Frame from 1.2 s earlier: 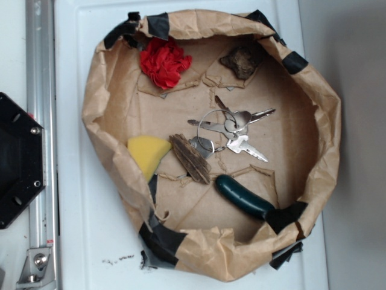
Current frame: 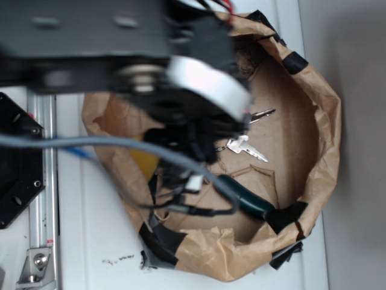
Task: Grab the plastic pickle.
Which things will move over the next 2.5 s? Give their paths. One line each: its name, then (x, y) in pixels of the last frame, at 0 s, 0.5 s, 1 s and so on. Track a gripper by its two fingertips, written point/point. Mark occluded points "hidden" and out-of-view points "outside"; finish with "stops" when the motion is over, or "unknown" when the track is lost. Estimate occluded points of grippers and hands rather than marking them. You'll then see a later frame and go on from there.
dark green plastic pickle: (246, 198) (246, 198) (246, 198) hidden hidden (229, 145)
black robot gripper: (176, 169)/(199, 116) (200, 172)/(222, 124) (204, 217)/(226, 170) (233, 212)/(252, 173) (230, 188)/(245, 155) (226, 164)/(239, 138)

